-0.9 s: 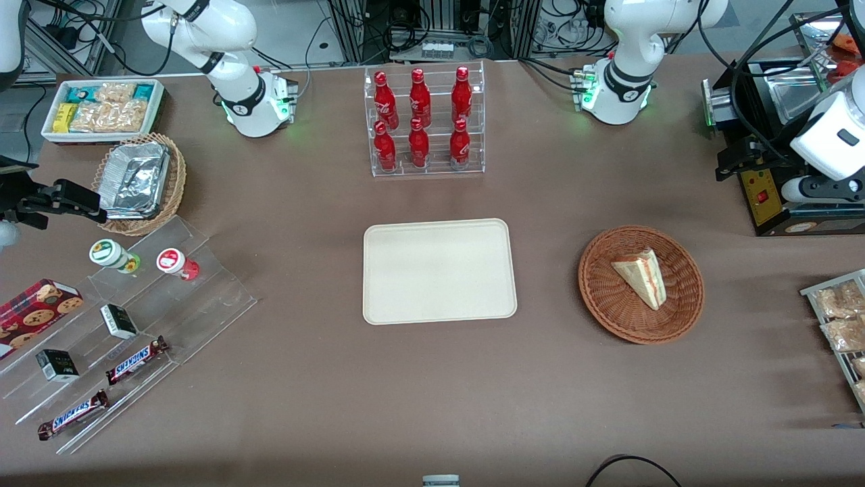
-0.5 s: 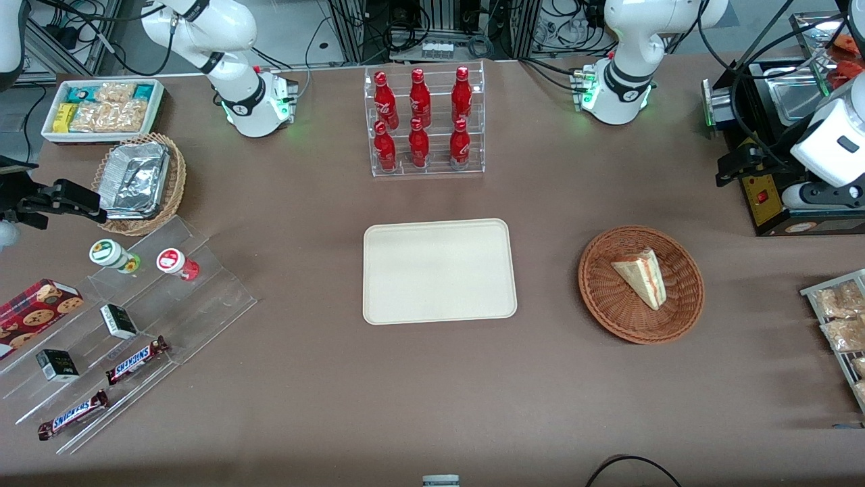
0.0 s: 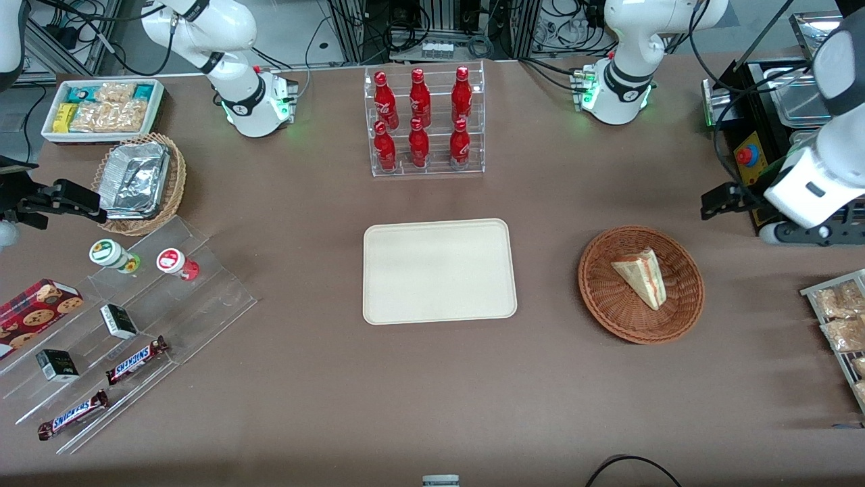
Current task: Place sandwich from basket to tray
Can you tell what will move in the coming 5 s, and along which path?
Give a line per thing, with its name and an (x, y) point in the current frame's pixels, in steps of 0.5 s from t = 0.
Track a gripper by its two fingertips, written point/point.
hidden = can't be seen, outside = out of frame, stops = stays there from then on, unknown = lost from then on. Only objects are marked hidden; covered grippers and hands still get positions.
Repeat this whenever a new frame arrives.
wedge sandwich: (642, 276) (642, 276) (642, 276) (642, 276) (642, 276) (642, 276) (643, 276) (646, 275) (612, 275) (560, 275) (489, 273)
gripper: (705, 215)/(757, 216) (675, 243)/(720, 240) (653, 261)/(690, 249) (640, 274)/(670, 252) (632, 276)/(661, 255) (630, 273)/(658, 252) (625, 277)/(649, 258) (636, 268)/(647, 261) (617, 259)/(625, 256) (553, 256)/(561, 254) (484, 254)/(491, 254)

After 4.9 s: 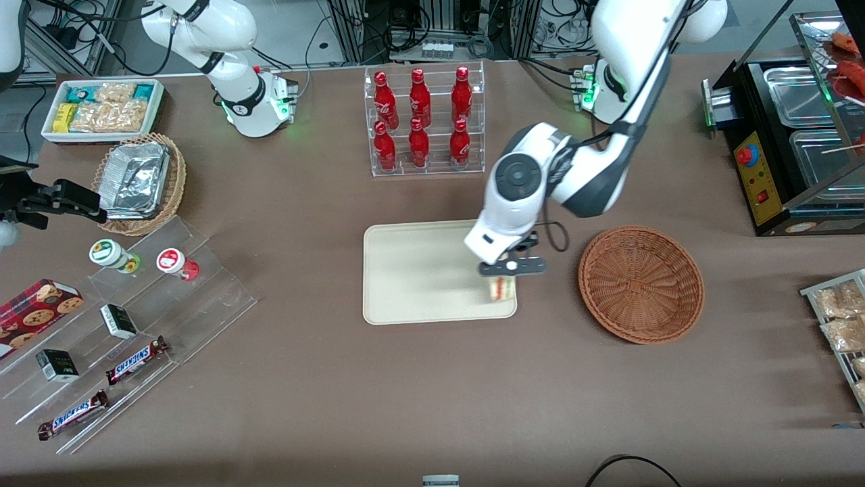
wedge sandwich: (499, 273) (455, 272) (441, 276) (434, 270) stops
gripper: (497, 254)/(505, 253) (453, 255)/(461, 255) (437, 262)/(444, 261) (431, 256)/(439, 256) (426, 257)/(445, 256) (412, 259)/(448, 257) (419, 253)/(459, 251) (473, 256)/(519, 252) (541, 258)/(588, 255) (599, 238)/(648, 235) (635, 210)/(685, 208)

